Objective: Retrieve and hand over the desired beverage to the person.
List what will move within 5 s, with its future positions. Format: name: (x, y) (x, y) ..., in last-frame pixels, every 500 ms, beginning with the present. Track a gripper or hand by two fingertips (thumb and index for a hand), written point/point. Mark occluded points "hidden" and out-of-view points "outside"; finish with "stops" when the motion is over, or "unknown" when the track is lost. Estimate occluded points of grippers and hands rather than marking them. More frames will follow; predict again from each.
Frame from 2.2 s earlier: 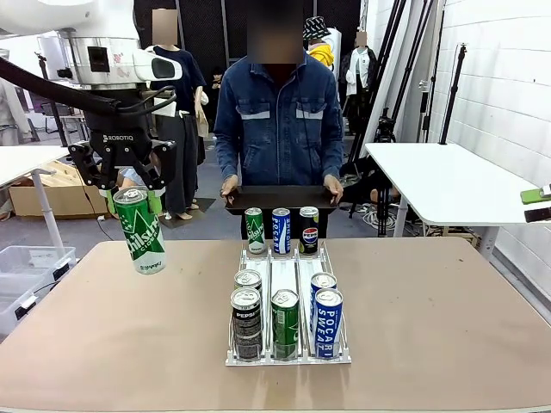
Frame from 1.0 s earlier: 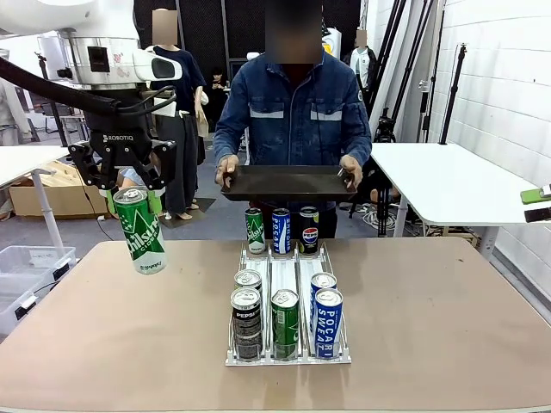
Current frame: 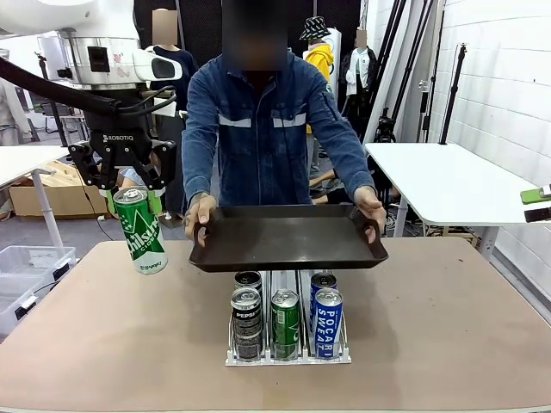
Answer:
green Chilsung cider can: (140, 231) (140, 231) (145, 224) (153, 212) (174, 181) (200, 171) (215, 179) (226, 192) (233, 201) (235, 209) (234, 212)
hand on the left: (203, 221)/(190, 237) (204, 223)/(190, 237) (203, 220)/(189, 235) (202, 218)/(189, 234) (203, 222)/(190, 236) (200, 225)/(190, 238) (195, 228)/(189, 238) stops
robot's left gripper: (154, 212)/(120, 211) (154, 212)/(120, 211) (155, 212)/(120, 211) (164, 197)/(131, 196) (187, 166)/(157, 163) (213, 156)/(185, 154) (226, 162)/(202, 161) (237, 178)/(214, 177) (244, 187)/(221, 186) (246, 197)/(224, 195) (245, 199)/(224, 195)

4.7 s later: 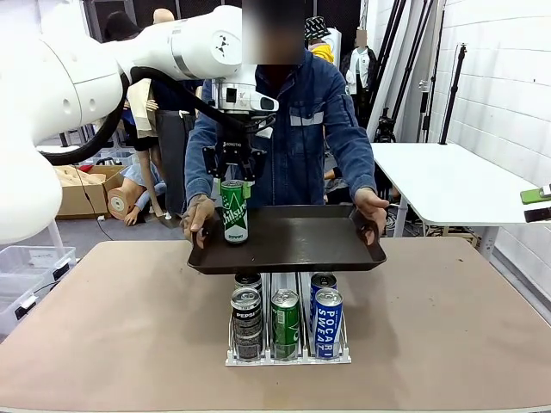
green Chilsung cider can: (234, 212) (234, 211) (235, 209) (235, 210) (236, 209) (235, 210) (235, 208) (236, 201) (244, 156) (250, 144) (250, 163)
dark brown serving tray: (286, 239) (287, 238) (287, 238) (287, 238) (287, 238) (287, 238) (287, 236) (287, 229) (289, 182) (288, 165) (283, 180)
hand on the left: (195, 231)/(189, 238) (195, 230)/(189, 238) (195, 229)/(189, 237) (196, 229)/(189, 237) (196, 229)/(189, 237) (196, 229)/(189, 237) (196, 227)/(190, 235) (196, 219)/(190, 230) (208, 170)/(201, 183) (223, 155)/(216, 167) (227, 175)/(223, 184)
hand on the right: (387, 204)/(380, 231) (389, 201)/(381, 229) (389, 201)/(381, 229) (389, 201)/(381, 229) (389, 201)/(380, 229) (388, 201)/(380, 229) (388, 199)/(380, 228) (387, 194)/(379, 222) (376, 153)/(372, 178) (356, 141)/(355, 163) (342, 158)/(342, 178)
robot's left gripper: (245, 198)/(224, 195) (245, 198)/(224, 195) (249, 186)/(219, 182) (250, 171)/(215, 166) (250, 172)/(215, 167) (250, 172)/(215, 166) (250, 171)/(215, 166) (234, 134)/(197, 137) (155, 154)/(126, 171) (98, 169)/(87, 196) (65, 167)/(64, 204)

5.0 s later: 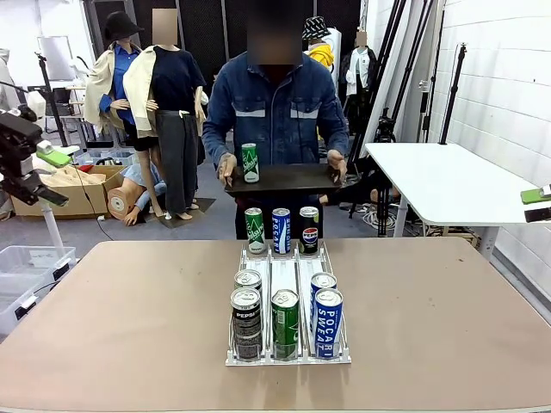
green Chilsung cider can: (250, 163) (251, 181) (251, 190) stops
dark brown serving tray: (283, 180) (282, 197) (280, 206) stops
blue Pocari Sweat can: (282, 231) (282, 231) (282, 231) (282, 231) (282, 228) (282, 183) (281, 163) (280, 161) (280, 161) (281, 171) (282, 191)
hand on the left: (227, 175)/(223, 184) (230, 194)/(225, 201) (230, 202)/(225, 209) (228, 202)/(224, 209) stops
hand on the right: (342, 158)/(342, 178) (336, 174)/(347, 195) (291, 201)/(308, 220) (270, 224)/(294, 233) (269, 222)/(292, 231) (269, 178)/(292, 172) (268, 159)/(292, 147) (267, 157)/(291, 144) (267, 156)/(291, 143) (268, 166)/(291, 155) (269, 187)/(293, 178)
robot's left gripper: (65, 167)/(64, 204) (41, 189)/(48, 221) (26, 193)/(41, 224) stops

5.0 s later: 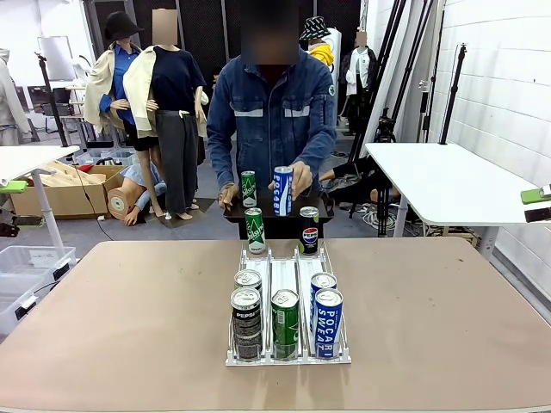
blue Pocari Sweat can: (282, 191) (282, 222) (280, 230) stops
hand on the right: (269, 187)/(293, 178) (270, 218)/(293, 220) (269, 225)/(291, 231) (285, 209)/(306, 218) (301, 195)/(319, 207) (314, 185)/(324, 204) (320, 183)/(326, 203) (331, 183)/(331, 200) (334, 180)/(333, 199) stops
robot's right gripper: (525, 217)/(522, 198) (525, 217)/(522, 198) (525, 217)/(522, 198) (525, 217)/(522, 198) (525, 217)/(522, 198) (525, 217)/(522, 198) (525, 217)/(522, 198) (525, 217)/(522, 198) (518, 213)/(515, 193) (483, 206)/(474, 182) (456, 202)/(440, 174)

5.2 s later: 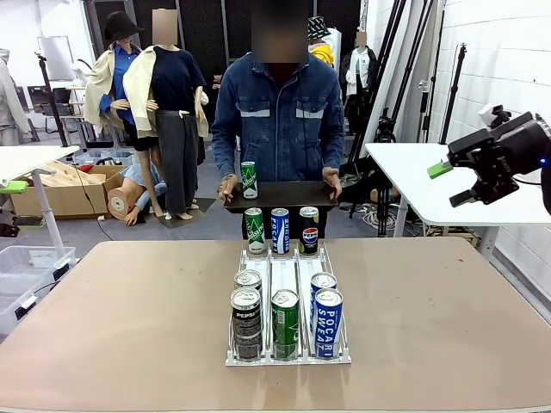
robot's right gripper: (450, 203)/(430, 175) (434, 205)/(406, 179) (414, 216)/(380, 195) (397, 235)/(360, 219) (373, 244)/(334, 235) (359, 252)/(320, 247) (359, 252)/(321, 247) (352, 257)/(313, 253) (339, 272)/(299, 271) (348, 290)/(306, 292) (357, 293)/(316, 299)

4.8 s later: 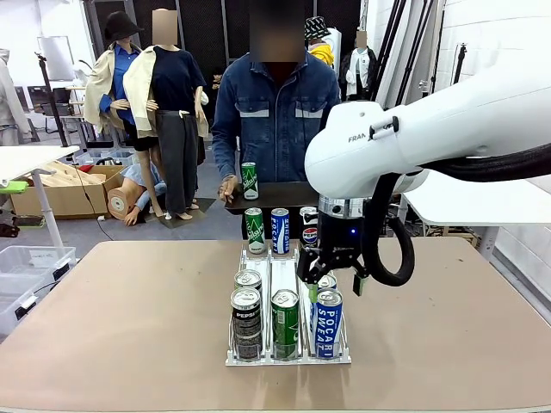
robot's right gripper: (354, 295)/(312, 299) (355, 294)/(314, 301) (351, 297)/(311, 305) (350, 297)/(311, 305) (350, 299)/(310, 307) (349, 301)/(310, 309) (344, 306)/(315, 312) (341, 309)/(317, 313) stops

